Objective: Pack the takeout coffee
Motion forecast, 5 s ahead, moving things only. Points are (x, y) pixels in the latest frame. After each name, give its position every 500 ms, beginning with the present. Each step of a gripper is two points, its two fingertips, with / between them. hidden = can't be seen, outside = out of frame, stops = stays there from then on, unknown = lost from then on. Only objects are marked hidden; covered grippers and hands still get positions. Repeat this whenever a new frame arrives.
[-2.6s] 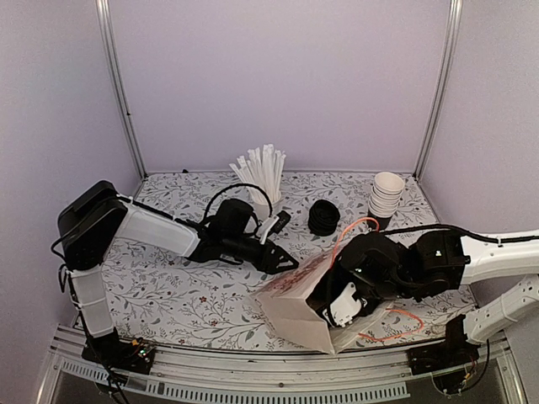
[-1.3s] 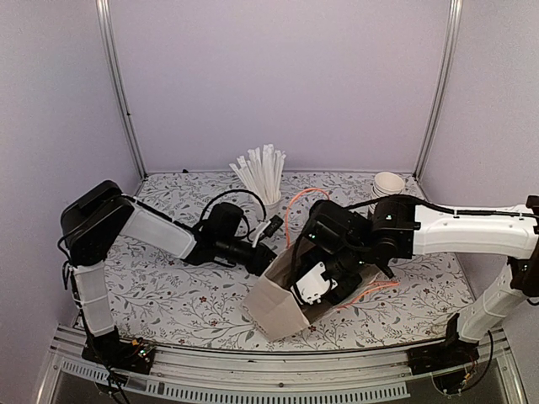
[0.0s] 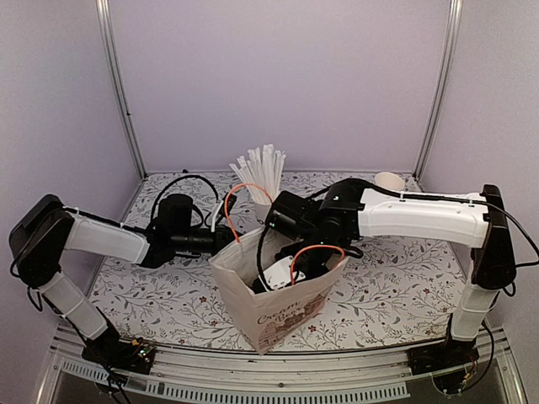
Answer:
paper bag with orange handles: (278, 287) (277, 286) (275, 284) (276, 284) (278, 284) (290, 294) (298, 302) (299, 301) (307, 289) (322, 267) (321, 254)
robot's left gripper: (250, 240)/(256, 245) (244, 237)/(251, 241) (230, 210)/(239, 215) (224, 221)/(233, 227) (223, 210)/(232, 217) (233, 214)/(240, 225) (242, 234)/(251, 246) (256, 246)/(262, 252) (274, 234)/(274, 234) (295, 226)/(295, 226) (301, 206)/(305, 212)
robot's right gripper: (300, 304)/(285, 279) (296, 303)/(282, 279) (295, 300)/(283, 276) (298, 304)/(284, 272) (294, 298)/(280, 261) (296, 283)/(281, 242) (299, 282)/(283, 240) (305, 275)/(290, 230) (312, 244)/(300, 193) (318, 196)/(314, 140) (385, 135)/(400, 87)

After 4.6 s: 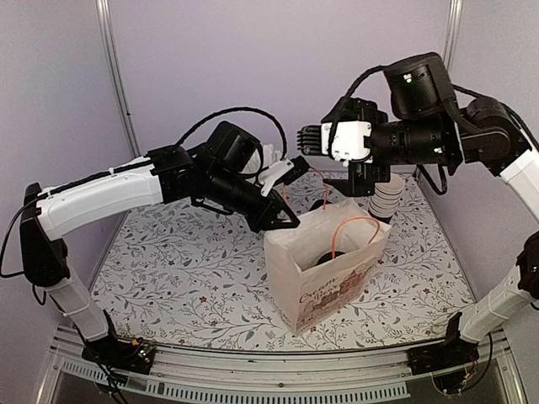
paper bag with orange handles: (323, 264) (320, 253) (318, 252) (320, 252) (334, 258) (356, 284) (360, 308) (350, 269) (340, 254) (334, 252) (334, 252)
coffee cup with black lid: (330, 274) (326, 264) (324, 263) (326, 263) (337, 264) (358, 280) (362, 293) (356, 271) hidden hidden hidden
robot's left gripper: (297, 223)/(297, 223) (301, 206)/(304, 212) (290, 196)/(301, 206) (297, 205)/(298, 205) (323, 217)/(323, 217) (359, 266)/(359, 266) (368, 293)/(368, 294) (348, 237)/(348, 238) (320, 194)/(329, 203) (268, 171)/(284, 182) (228, 163)/(237, 162)
robot's right gripper: (326, 178)/(326, 121) (386, 146)/(399, 99) (369, 194)/(374, 151) (376, 220)/(375, 177) (399, 215)/(405, 174) (409, 200)/(423, 162) (410, 203)/(425, 166) (410, 203)/(424, 166) (409, 206)/(423, 170) (408, 195)/(425, 164) (430, 186)/(455, 179)

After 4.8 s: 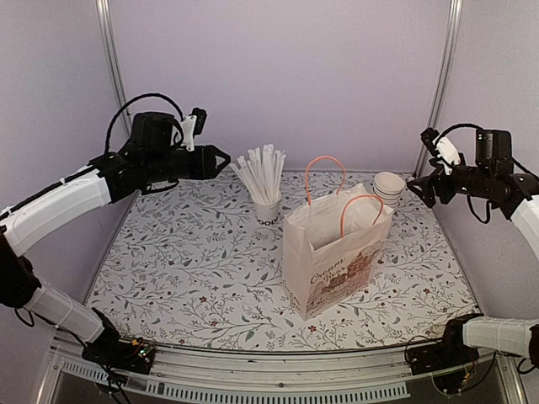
white paper-wrapped straw: (256, 186) (256, 186) (256, 186) (256, 186) (256, 186) (256, 186) (254, 179) (245, 129) (267, 154) (302, 198) hidden
robot's left gripper: (217, 160)/(230, 160) (243, 165)/(250, 164) (251, 160)/(252, 160) (244, 163)/(256, 161) (241, 159)/(251, 157) (249, 163)/(251, 163) (244, 154)/(244, 154) (218, 95)/(218, 95) (223, 103)/(223, 103) (293, 160)/(293, 160) (286, 178)/(306, 191)
robot's right gripper: (408, 184)/(431, 163) (428, 198)/(451, 193) (426, 195)/(447, 189) (424, 196)/(445, 190) (424, 197)/(445, 190) (424, 197)/(445, 190) (424, 197)/(445, 190) (424, 197)/(445, 189) (424, 197)/(445, 189) stops

